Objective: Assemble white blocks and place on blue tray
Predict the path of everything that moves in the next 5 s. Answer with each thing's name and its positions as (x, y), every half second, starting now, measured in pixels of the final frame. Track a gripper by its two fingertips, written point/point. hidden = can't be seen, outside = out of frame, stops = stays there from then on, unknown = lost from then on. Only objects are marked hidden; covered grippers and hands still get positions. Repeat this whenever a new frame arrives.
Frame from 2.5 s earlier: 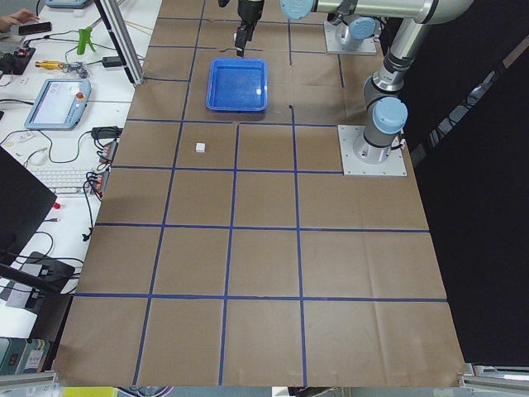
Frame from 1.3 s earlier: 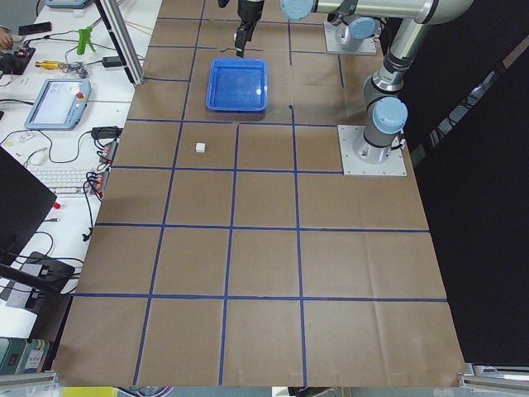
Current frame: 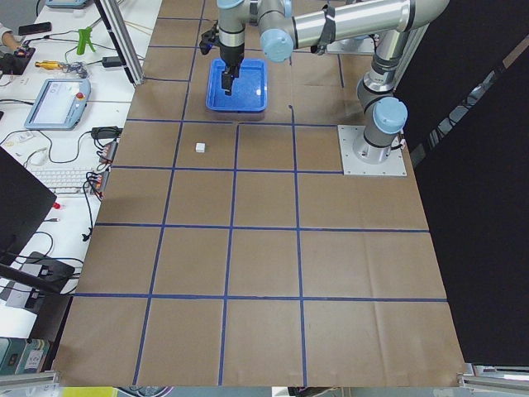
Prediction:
white block: (200, 148) (200, 148) (200, 148) (200, 148) (205, 133) (210, 117) (215, 102) (232, 81) (235, 84) (239, 86) (240, 87)
robot's left gripper: (219, 111)/(226, 95) (207, 141)/(212, 124) (204, 154)/(208, 137) (201, 157)/(205, 141) (199, 154)/(201, 146) (199, 146)/(201, 140) (212, 103)/(217, 99) (227, 83)/(234, 81) (233, 88)/(240, 87) (237, 87)/(244, 87) (237, 88)/(246, 88)
robot's right gripper: outside outside outside outside (245, 1)/(228, 1) (248, 20)/(231, 19) (248, 30)/(231, 29) (247, 34)/(231, 33) (247, 36)/(231, 36) (245, 39)/(232, 38) (240, 39)/(234, 38)

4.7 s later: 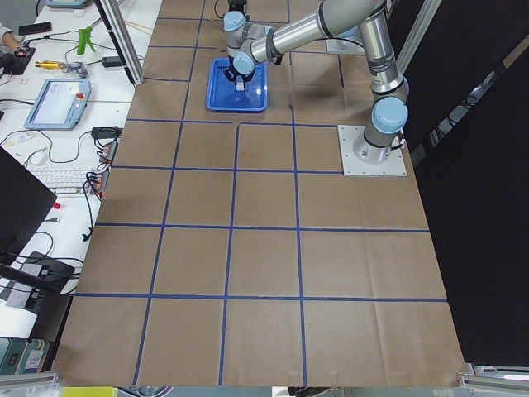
robot's left gripper: (238, 88)/(245, 88) (234, 86)/(248, 86) (231, 71)/(251, 71) (237, 63)/(258, 59) (244, 56)/(261, 45) (251, 57)/(261, 43) stops
robot's right gripper: (242, 39)/(233, 39) (240, 38)/(233, 37) (236, 26)/(230, 25) (240, 30)/(233, 30) (240, 44)/(232, 43) (240, 61)/(233, 60) (240, 74)/(233, 72) (241, 78)/(234, 77) (243, 81)/(236, 80) stops

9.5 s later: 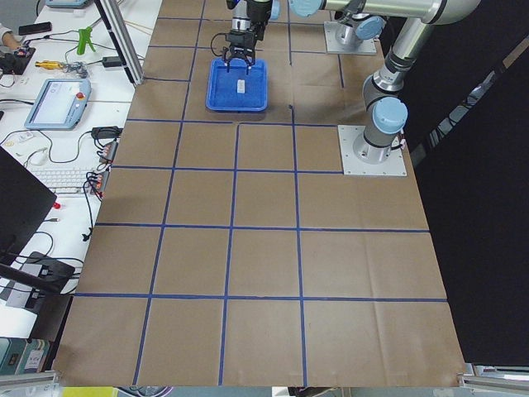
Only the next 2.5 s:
robot's right gripper: (247, 78)/(231, 76) (248, 56)/(233, 52) (249, 26)/(240, 17) outside outside outside

